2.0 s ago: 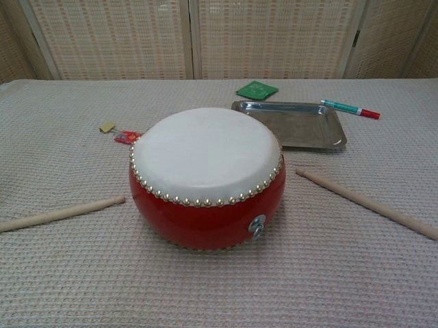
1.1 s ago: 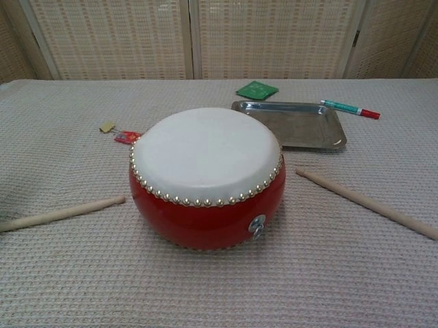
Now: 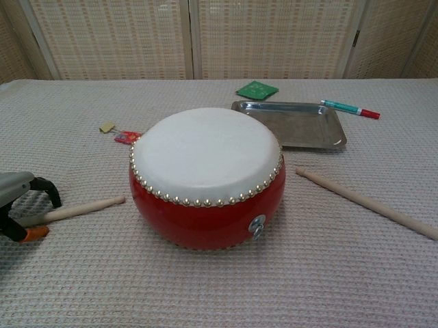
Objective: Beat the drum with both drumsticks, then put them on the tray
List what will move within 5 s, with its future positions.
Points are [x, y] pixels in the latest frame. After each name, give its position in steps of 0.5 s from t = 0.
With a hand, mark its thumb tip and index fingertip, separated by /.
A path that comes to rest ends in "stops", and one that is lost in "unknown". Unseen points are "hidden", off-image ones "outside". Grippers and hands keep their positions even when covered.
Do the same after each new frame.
wooden drumstick: [58, 215] [58, 215] [54, 217] [52, 196] [17, 144] [7, 120] [17, 138] [14, 159] [8, 169] [7, 177] [4, 194]
left robot hand: [47, 230]/[58, 205] [48, 231]/[59, 208] [43, 224]/[46, 211] [35, 205]/[35, 193] [8, 167]/[9, 160] [7, 149]/[10, 142] [23, 151]/[30, 146] [21, 148]/[36, 139] [24, 150]/[36, 141] [31, 160]/[31, 152] [35, 172]/[23, 164]

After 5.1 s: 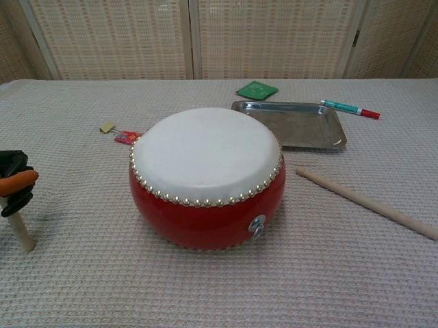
wooden drumstick: [3, 198] [3, 217] hidden [1, 204] [7, 178] [7, 141] [6, 107] [5, 112] [5, 113] [5, 111] [4, 109]
wooden drumstick: [369, 203] [369, 203] [369, 203] [369, 203] [369, 203] [369, 203] [369, 203] [369, 203] [370, 198] [370, 197] [367, 189]
left robot hand: [36, 175]/[21, 167] [36, 202]/[17, 195] [48, 210]/[24, 207] [50, 208]/[27, 208] [42, 200]/[24, 201] [17, 161]/[5, 157] outside outside outside outside outside
right robot hand: outside outside outside outside outside outside [412, 201]/[391, 164] [392, 221]/[372, 185] [384, 207]/[369, 181] [348, 189]/[337, 169] [338, 187]/[331, 170]

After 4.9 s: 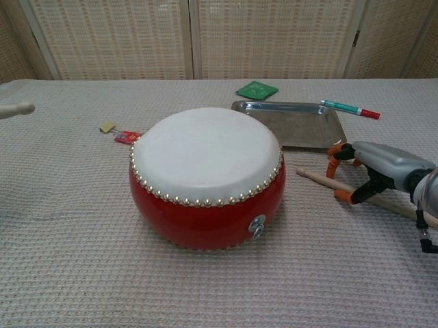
wooden drumstick: [4, 112] [3, 100] [3, 91] [3, 95] [3, 99] [3, 101] [3, 104] [3, 105] [3, 109] [5, 120] [9, 122]
wooden drumstick: [370, 197] [361, 169] [373, 128] [386, 118] [396, 138] [403, 148] [408, 150] [411, 154] [407, 153] [395, 146] [396, 124]
left robot hand: outside outside outside outside outside outside outside outside outside [5, 131]/[0, 126] [20, 132]/[11, 127]
right robot hand: [337, 194]/[330, 176] [343, 166]/[335, 152] [371, 118]/[361, 107] [394, 101]/[383, 93] [403, 110]/[389, 103] [407, 127]/[390, 118] [402, 154]/[389, 142] [385, 181]/[383, 167] [367, 175]/[381, 168] [362, 149]/[374, 143] [370, 141]/[381, 135]

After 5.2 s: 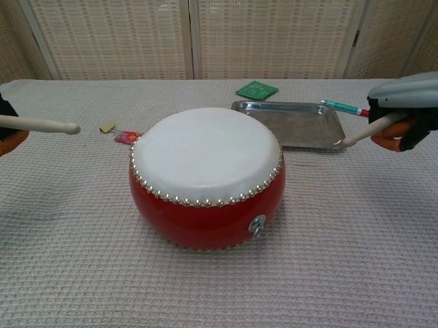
wooden drumstick: [10, 122] [33, 118] [79, 102] [99, 105] [105, 114] [108, 115] [108, 105] [112, 114] [109, 103] [113, 122] [106, 107]
wooden drumstick: [397, 115] [344, 79] [285, 78] [275, 71] [269, 57] [266, 58] [268, 68] [263, 60] [266, 63] [268, 52] [271, 64]
left robot hand: [27, 133]/[15, 128] [58, 132]/[47, 127] [95, 116]/[83, 113] [109, 117]/[99, 114] [112, 125]/[104, 122] [115, 126]/[106, 122] [115, 117]/[105, 113] [119, 127]/[110, 123] [114, 113]/[104, 110] [119, 133]/[110, 130] [112, 120]/[102, 116]
right robot hand: [374, 138]/[383, 131] [328, 102]/[337, 96] [271, 103]/[278, 96] [258, 99]/[265, 93] [250, 85]/[257, 79] [249, 85]/[256, 79] [252, 96]/[260, 91] [246, 88]/[254, 82] [250, 90]/[258, 84] [250, 79]/[258, 73] [255, 91]/[263, 85]

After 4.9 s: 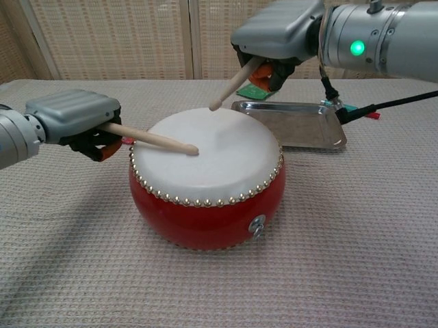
wooden drumstick: [113, 128] [86, 76] [61, 76] [52, 79] [46, 76] [43, 73] [64, 76] [105, 87] [136, 91] [153, 84] [161, 84]
wooden drumstick: [268, 51] [285, 76] [311, 68] [317, 91] [299, 109] [291, 134] [292, 138] stops
left robot hand: [120, 143]/[112, 139] [90, 86]/[78, 83] [68, 88]/[57, 85] [59, 90]/[47, 87] [53, 88]/[40, 84] [48, 85]/[35, 82] [71, 88]/[59, 85] [109, 98]/[99, 94] [136, 101]/[128, 97] [147, 93]/[141, 89] [154, 92]/[147, 88]
right robot hand: [250, 79]/[259, 72] [269, 100]/[276, 95] [291, 87]/[296, 81] [296, 108]/[298, 100] [281, 125]/[280, 112] [275, 128]/[265, 104] [278, 96]/[265, 71] [271, 84]/[252, 57] [248, 98]/[223, 68] [202, 119]/[182, 87] [184, 118]/[176, 94]

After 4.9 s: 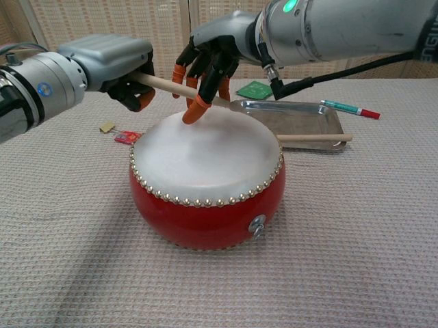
wooden drumstick: [161, 84] [162, 84] [163, 82] [171, 79] [184, 74] [218, 63] [289, 65] [321, 91] [307, 117] [302, 126] [296, 134]
left robot hand: [153, 92]/[146, 88] [156, 92]/[150, 88] [157, 94]/[152, 86] [157, 101]/[160, 73] [149, 103]/[166, 48] [126, 96]/[149, 37] [91, 89]/[109, 28] [71, 91]/[88, 30] [63, 91]/[79, 31] [57, 90]/[71, 30] [45, 87]/[60, 27]
right robot hand: [186, 120]/[176, 94] [175, 106]/[175, 92] [173, 99]/[176, 84] [176, 93]/[179, 77] [184, 86]/[188, 69] [219, 77]/[223, 59] [287, 76]/[289, 59] [319, 101]/[319, 87] [311, 124]/[310, 111] [311, 129]/[305, 119] [315, 113]/[304, 89]

